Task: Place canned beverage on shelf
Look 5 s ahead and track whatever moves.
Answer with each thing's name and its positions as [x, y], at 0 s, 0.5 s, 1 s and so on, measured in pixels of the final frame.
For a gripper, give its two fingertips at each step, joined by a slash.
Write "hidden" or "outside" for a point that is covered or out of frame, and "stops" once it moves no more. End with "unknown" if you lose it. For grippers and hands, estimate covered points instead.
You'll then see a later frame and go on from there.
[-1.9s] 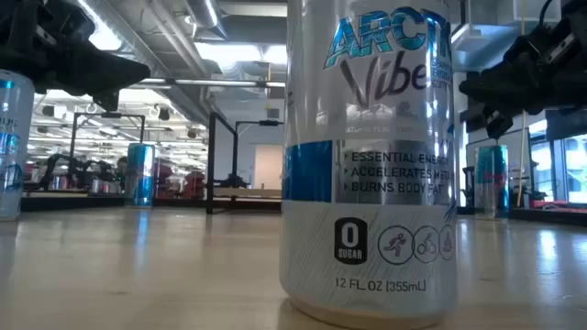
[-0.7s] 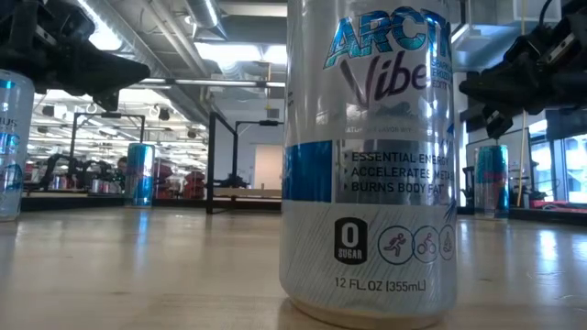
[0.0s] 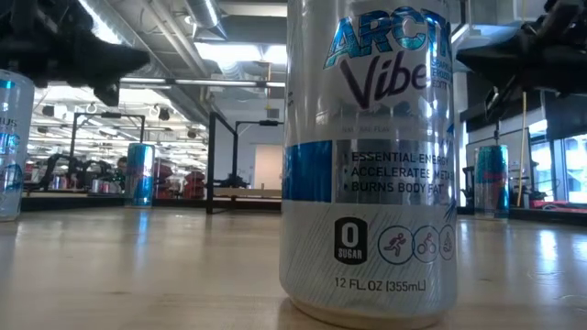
robot's left gripper: [149, 52]/[148, 50] [145, 10]/[145, 7] outside outside outside outside outside outside outside outside outside
robot's right gripper: [460, 51]/[460, 51] [442, 51]/[442, 51] [378, 17]/[378, 17] [324, 8]/[324, 8] [329, 22]/[331, 44] [346, 67]/[352, 95] [342, 107]/[356, 129] [346, 139]/[365, 153] [361, 141]/[368, 148] [368, 81]/[364, 89] [387, 101]/[384, 104]

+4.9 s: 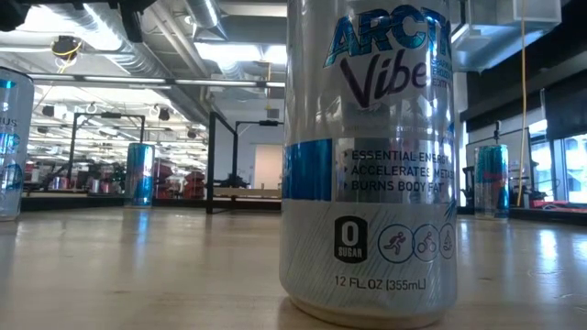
robot's right gripper: [384, 94]/[381, 98] [394, 122]/[390, 126] [389, 139]/[385, 141] [391, 142]/[386, 143] [382, 103]/[380, 107] outside/[362, 20] outside/[382, 16] outside outside outside outside

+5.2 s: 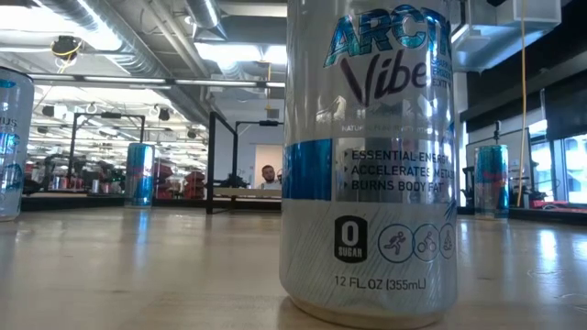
pink and white Spindrift can: hidden hidden hidden hidden [142, 52] [205, 119] [236, 149] [243, 160] stops
robot's left gripper: outside outside outside outside [155, 33]/outside [203, 117]/[214, 101] [215, 135]/[230, 122] [218, 142]/[237, 122] [216, 58]/[221, 17] outside [99, 18]/outside
robot's right gripper: outside outside outside outside outside/[511, 8] outside/[510, 7] outside/[508, 3] outside/[507, 1] outside outside/[339, 14] outside/[283, 54]

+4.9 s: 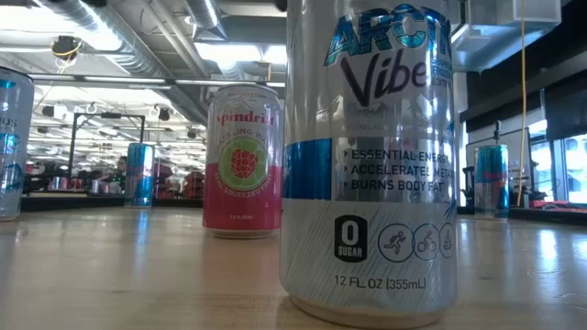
robot's left gripper: [101, 9]/outside [102, 21]/outside [102, 21]/outside [104, 21]/outside [105, 20]/outside [105, 20]/outside [109, 21]/outside [121, 24]/outside [140, 37]/outside stops
robot's right gripper: [277, 1]/[296, 53] [223, 46]/[251, 90] [224, 90]/[251, 118] [227, 108]/[246, 126] [288, 33]/[297, 57] [362, 11]/[365, 30] [387, 31]/[390, 42] [384, 88]/[385, 92] [390, 125]/[392, 127] [391, 131]/[394, 133] [393, 133]/[397, 134]

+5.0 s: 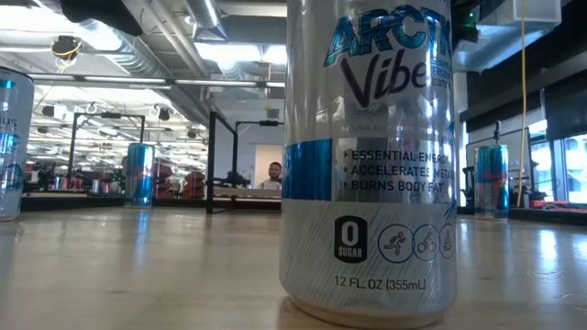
white Celsius Arctic Vibe can: [369, 158] [369, 158] [369, 158] [369, 158] [362, 138] [355, 117] [347, 98] [338, 78] [339, 98] [347, 136] [352, 145]
robot's left gripper: [141, 35]/outside [142, 35]/outside [169, 9]/outside outside outside outside outside outside outside outside outside
robot's right gripper: [393, 133]/[397, 134] [386, 105]/[392, 109] outside/[349, 36] outside outside outside outside outside/[332, 18] [339, 71]/[345, 80] [344, 100]/[349, 108] [345, 109]/[350, 116]

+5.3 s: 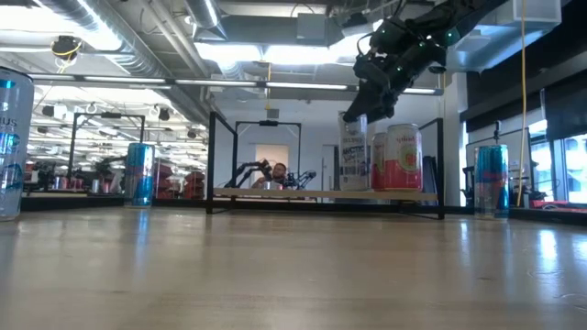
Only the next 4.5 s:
white Celsius Arctic Vibe can: [8, 144] [8, 144] [8, 144] [8, 144] [8, 144] [9, 139] [45, 122] [143, 110] [217, 130] [232, 147]
robot's left gripper: outside outside [137, 21]/outside [50, 59]/[34, 32] [0, 89]/[3, 74] outside [41, 81]/[33, 63] [166, 63]/[157, 40] [231, 102]/[233, 84] [234, 106]/[238, 82]
robot's right gripper: [347, 114]/[352, 121] [345, 91]/[353, 100] outside/[319, 26] outside/[315, 4] outside/[309, 21] outside/[309, 22] outside/[321, 3] outside/[360, 24] outside/[431, 34] outside/[435, 33]

